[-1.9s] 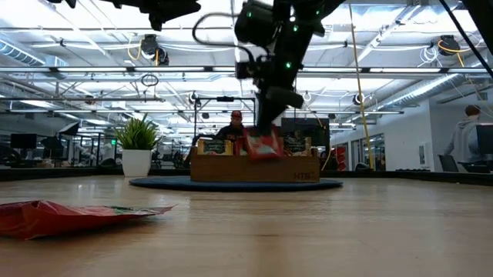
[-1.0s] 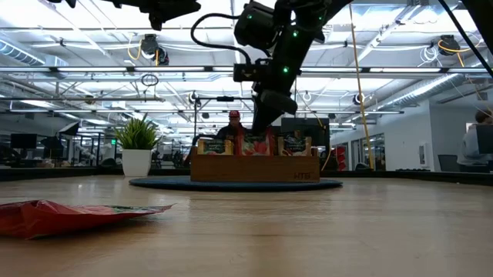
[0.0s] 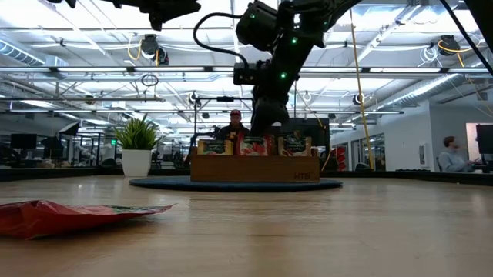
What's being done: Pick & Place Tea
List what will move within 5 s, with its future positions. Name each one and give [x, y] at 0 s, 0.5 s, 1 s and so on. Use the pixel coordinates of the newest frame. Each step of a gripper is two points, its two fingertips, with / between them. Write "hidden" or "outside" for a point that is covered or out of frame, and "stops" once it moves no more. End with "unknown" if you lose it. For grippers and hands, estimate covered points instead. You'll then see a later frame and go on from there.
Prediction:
red tea packet: [68, 218] [68, 218] [68, 218] [87, 212] [110, 204] [133, 198] [148, 200] [164, 201] [174, 199] [179, 195] [210, 169]
robot's right gripper: [251, 134]/[251, 126] [237, 95]/[232, 97] [229, 124]/[203, 109] [111, 228]/[95, 180] [109, 236]/[107, 222] [162, 196]/[162, 196] [173, 98]/[172, 96] [131, 186]/[149, 164] [160, 211]/[174, 188] [176, 210]/[181, 204] [232, 202]/[232, 202]

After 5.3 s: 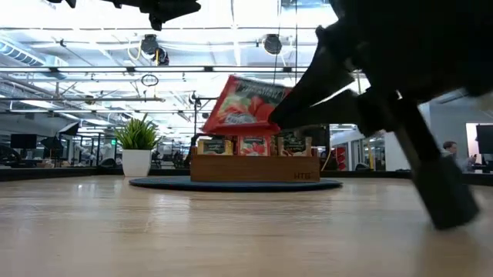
red tea packet: [248, 106] [234, 138] [249, 115] [263, 92] [266, 77] [261, 69] [261, 67] [261, 67] [262, 67] [262, 67] [257, 70]
robot's left gripper: [202, 5]/outside outside outside [238, 49]/[242, 34] [251, 69]/[256, 54] [252, 64]/[256, 48] [254, 61]/[258, 43] [254, 60]/[259, 42] [274, 57]/[279, 40] [276, 56]/[276, 55] [270, 59]/[270, 59]
robot's right gripper: [268, 140]/[268, 140] [258, 148]/[258, 148] [271, 126]/[271, 126] [281, 97]/[281, 97] [274, 81]/[274, 81] [271, 78]/[271, 78] [270, 75]/[270, 75] [270, 74]/[270, 74] [273, 74]/[273, 74] [273, 76]/[273, 76] [282, 101]/[282, 101]

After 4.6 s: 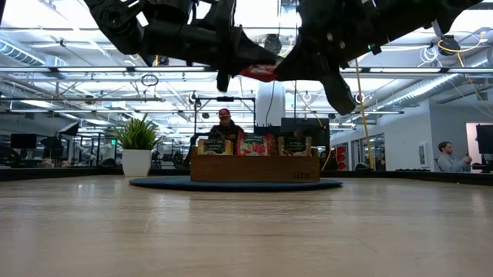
red tea packet: [261, 68] [257, 71] [257, 99] [257, 99] [257, 99] [256, 103] [258, 107] [253, 130] [255, 138] [254, 144] [254, 147]
robot's left gripper: [276, 57]/[276, 56] [264, 58]/[264, 58] [261, 84]/[261, 84] [262, 84]/[262, 84] [262, 85]/[262, 85] [259, 70]/[260, 68] [250, 54]/[251, 51] [223, 62]/[224, 60] [220, 71]/[221, 69] stops
robot's right gripper: [272, 77]/[272, 77] [284, 105]/[284, 105] [278, 92]/[278, 92] [261, 87]/[261, 89] [260, 86]/[259, 86] [260, 95]/[260, 95] [264, 100]/[264, 100] [260, 135]/[260, 135] [256, 128]/[256, 128] [258, 138]/[258, 138] [254, 149]/[254, 149]

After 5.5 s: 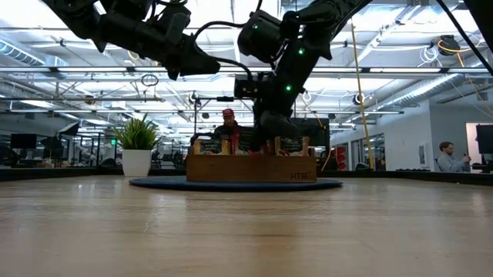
red tea packet: hidden hidden hidden hidden hidden hidden hidden hidden [35, 146] [235, 79] [249, 84]
robot's left gripper: [220, 70]/[221, 67] [220, 70]/[221, 67] [209, 95]/[209, 93] [161, 65]/[154, 61] outside outside outside outside [14, 155]/[11, 157] [211, 89]/[211, 90] [233, 91]/[232, 92]
robot's right gripper: [251, 147]/[251, 147] [251, 140]/[251, 132] [243, 101]/[243, 94] [274, 68]/[272, 68] [309, 40]/[302, 49] [323, 15]/[314, 25] [323, 16]/[314, 25] [324, 20]/[314, 30] [322, 25]/[313, 38] [287, 62]/[283, 74] [281, 70]/[276, 81]

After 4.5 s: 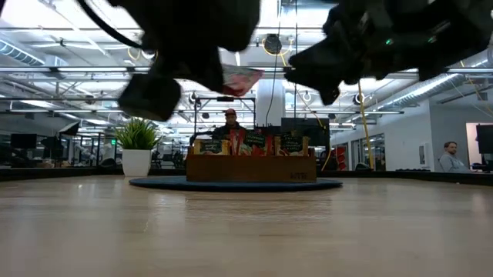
red tea packet: [235, 79] [249, 84] [265, 87] [272, 88] [263, 92] [253, 100] [247, 115] [241, 129] [250, 138] stops
robot's left gripper: [211, 89]/[211, 90] [233, 91]/[232, 92] [250, 93]/[250, 94] [257, 93]/[257, 94] [263, 98]/[262, 103] [253, 25]/[254, 26] [217, 26]/[216, 21] [214, 36]/[213, 32] [214, 39]/[212, 35] stops
robot's right gripper: [287, 62]/[283, 74] [281, 70]/[276, 81] [282, 69]/[277, 81] [282, 74]/[278, 82] [279, 80]/[279, 80] [254, 71]/[254, 71] [252, 89]/[252, 89] [246, 111]/[246, 111] [253, 123]/[253, 123] [253, 123]/[253, 123] [255, 118]/[255, 118]

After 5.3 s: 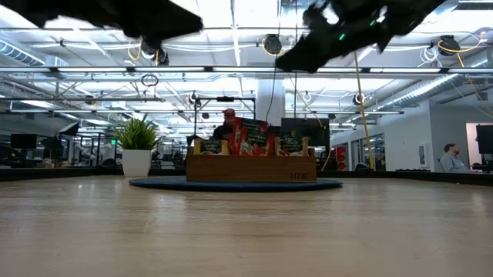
robot's left gripper: [209, 28]/[208, 24] [139, 21]/[137, 17] [126, 48]/[123, 43] [128, 53]/[125, 49] stops
robot's right gripper: [269, 67]/[270, 71] [354, 41]/[350, 48] [373, 75]/[367, 81] [372, 79]/[367, 86] stops

